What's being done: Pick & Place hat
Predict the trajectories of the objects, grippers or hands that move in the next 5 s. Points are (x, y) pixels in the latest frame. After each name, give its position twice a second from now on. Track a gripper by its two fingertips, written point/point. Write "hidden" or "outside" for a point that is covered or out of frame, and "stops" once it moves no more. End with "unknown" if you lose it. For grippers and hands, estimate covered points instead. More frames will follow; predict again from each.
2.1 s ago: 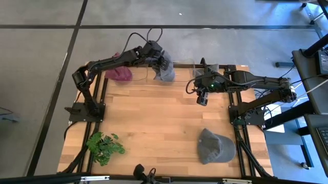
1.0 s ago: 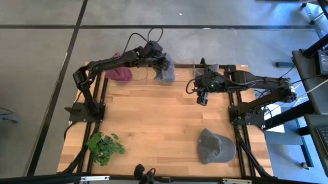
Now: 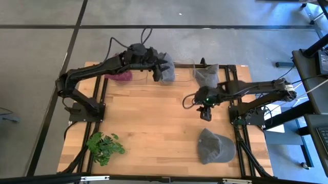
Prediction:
gray baseball cap: (215, 147) (215, 147) (215, 147) (215, 147) (215, 147) (216, 147) (216, 147) (216, 147) (215, 147) (199, 125) (188, 79)
robot's left gripper: (167, 62)/(169, 66) (165, 67)/(167, 72) (165, 68)/(167, 72) (164, 67)/(166, 71) (164, 68)/(166, 72) (164, 68)/(166, 72) (164, 69)/(165, 73) (163, 69)/(165, 74) (163, 69)/(165, 74) (163, 69)/(165, 74) (154, 57)/(156, 62)
robot's right gripper: (197, 111)/(197, 105) (207, 129)/(207, 124) (204, 135)/(203, 129) (201, 144)/(200, 137) (199, 147)/(199, 140) (201, 145)/(201, 139) (200, 146)/(200, 140) (201, 145)/(201, 139) (200, 141)/(200, 140) (194, 116)/(195, 115) (193, 71)/(194, 70)

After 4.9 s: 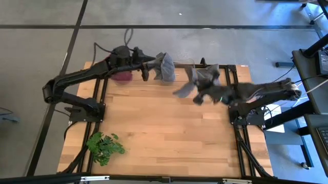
gray baseball cap: (189, 82) (187, 66) (178, 67) (172, 68) stops
robot's left gripper: (156, 59)/(158, 64) (153, 58)/(155, 62) (150, 64)/(152, 68) (149, 63)/(152, 67) (148, 61)/(151, 65) stops
robot's right gripper: (193, 81)/(194, 80) (193, 53)/(193, 51) (181, 58)/(181, 57) (174, 65)/(174, 63) (177, 62)/(178, 60) (176, 65)/(177, 60) (178, 59)/(182, 52) (200, 60)/(205, 57) (203, 68)/(208, 67) (203, 72)/(207, 70) (203, 74)/(206, 73)

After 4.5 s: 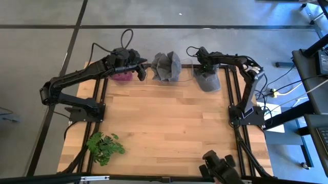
gray baseball cap: (208, 78) (208, 79) (209, 80) (206, 68) (196, 59) (187, 59) (181, 62) (180, 64) (184, 66) stops
robot's left gripper: (147, 60)/(150, 64) (147, 61)/(150, 65) (147, 61)/(150, 65) (147, 60)/(150, 64) (147, 59)/(151, 63) (147, 60)/(150, 64) (147, 60)/(150, 64) (146, 60)/(149, 64) (146, 60)/(149, 64) (142, 59)/(145, 63) (127, 74)/(129, 78)
robot's right gripper: (203, 72)/(207, 70) (203, 74)/(206, 73) (206, 73)/(206, 73) (209, 59)/(209, 59) (204, 40)/(204, 40) (191, 48)/(191, 48) (184, 53)/(184, 53) (182, 58)/(183, 58) (186, 66)/(187, 64) (190, 64)/(192, 60) (202, 85)/(204, 82)

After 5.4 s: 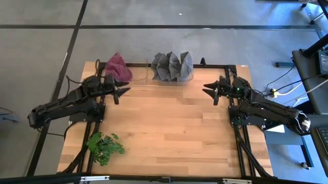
robot's right gripper: (202, 89)/(203, 85) (202, 93)/(203, 89) (204, 92)/(204, 88) (204, 92)/(205, 88) (207, 89)/(209, 85) (209, 87)/(210, 84) (208, 88)/(209, 85) stops

